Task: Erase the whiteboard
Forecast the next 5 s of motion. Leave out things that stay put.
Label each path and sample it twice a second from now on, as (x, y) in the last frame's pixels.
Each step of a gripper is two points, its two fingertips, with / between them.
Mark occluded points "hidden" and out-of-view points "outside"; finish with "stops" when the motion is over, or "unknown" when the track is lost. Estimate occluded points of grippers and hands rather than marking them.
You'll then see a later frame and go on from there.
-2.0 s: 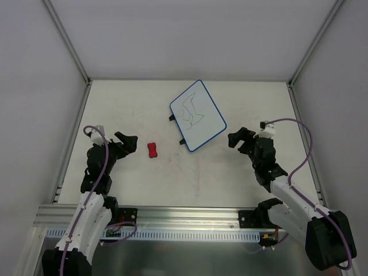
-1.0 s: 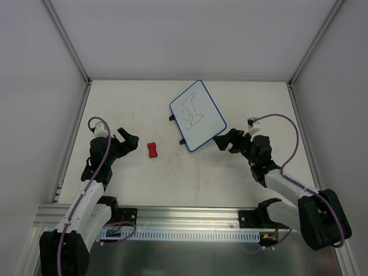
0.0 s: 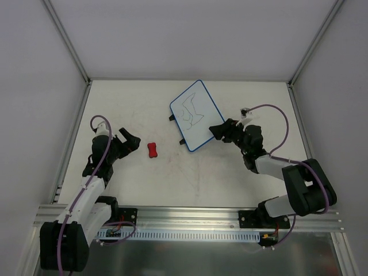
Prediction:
red eraser: (152, 150) (152, 150) (152, 150) (152, 150) (152, 150) (152, 150) (152, 150) (152, 150) (152, 150) (152, 150) (161, 126)
left gripper: (140, 139)/(121, 129) (142, 139)/(124, 127) (154, 137)/(143, 120) (153, 145)/(158, 130) (139, 148)/(163, 145) (139, 150)/(163, 147) (142, 150)/(161, 148) (144, 151)/(159, 149) (144, 150)/(159, 148) (146, 149)/(158, 147) (156, 126)/(165, 123)
right gripper: (209, 128)/(223, 140) (212, 127)/(221, 136) (212, 126)/(219, 134) stops

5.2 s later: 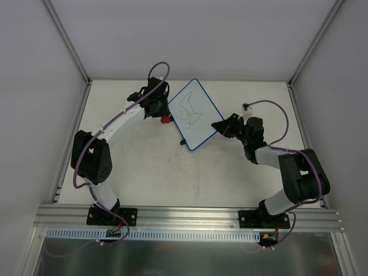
red eraser: (165, 116) (185, 97) (194, 90) (187, 93) (180, 97) (187, 97) (195, 98) (187, 103) (179, 107) (179, 109) (193, 111)
left gripper: (160, 116)/(168, 114) (182, 97)/(186, 93) (190, 90)/(195, 86) (183, 94)/(187, 89) (176, 97)/(180, 93) (183, 97)/(187, 93) (191, 99)/(196, 95) (183, 104)/(187, 100) (175, 108)/(180, 104) (175, 110)/(179, 106) (189, 111)/(193, 107)

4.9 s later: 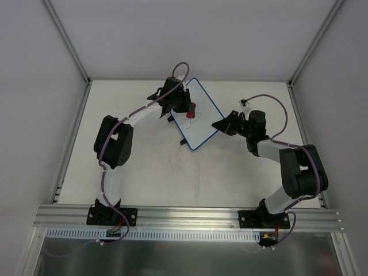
red eraser: (191, 110) (200, 111) (205, 114) (195, 114) (184, 114) (174, 114) (178, 113) (188, 114) (200, 116) (195, 115) (174, 118)
left gripper: (187, 111)/(191, 107) (196, 113)/(201, 108) (202, 115)/(206, 109) (191, 115)/(196, 111) (179, 115)/(184, 111) (170, 115)/(175, 111) (174, 114)/(179, 110) (184, 115)/(189, 110) (196, 118)/(201, 113) (191, 118)/(196, 112) (170, 120)/(175, 116)

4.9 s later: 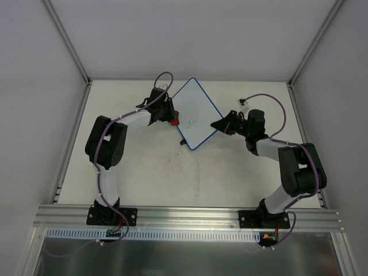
red eraser: (174, 118) (176, 118) (186, 120) (196, 124) (200, 126) (198, 126) (181, 126) (172, 129) (173, 129) (180, 121) (181, 120)
left gripper: (170, 120)/(175, 116) (172, 120)/(177, 116) (182, 122)/(188, 117) (192, 125)/(199, 120) (196, 128)/(202, 123) (193, 128)/(199, 123) (177, 128)/(182, 123) (168, 132)/(174, 127) (169, 132)/(174, 127) (175, 123)/(180, 118) (176, 122)/(180, 117)

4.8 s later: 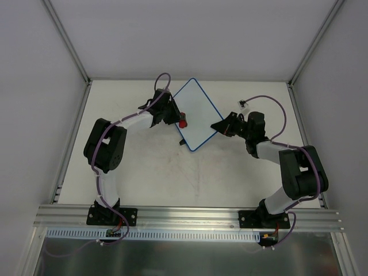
red eraser: (182, 120) (178, 120) (176, 126) (172, 132) (163, 137) (149, 146) stops
left gripper: (178, 122)/(182, 117) (174, 122)/(177, 116) (171, 128)/(174, 122) (168, 134)/(171, 128) (158, 138)/(162, 132) (142, 149)/(149, 142) (135, 152)/(150, 142) (132, 150)/(149, 140) (131, 149)/(148, 139) (140, 141)/(138, 124) (135, 134)/(118, 122)
right gripper: (210, 126)/(218, 132) (210, 126)/(218, 132) (210, 126)/(218, 132) (210, 126)/(218, 132) (210, 126)/(218, 132) (210, 126)/(218, 132) (210, 126)/(218, 132) (207, 127)/(219, 134) (206, 128)/(223, 136) (207, 126)/(226, 137) (223, 123)/(238, 138)

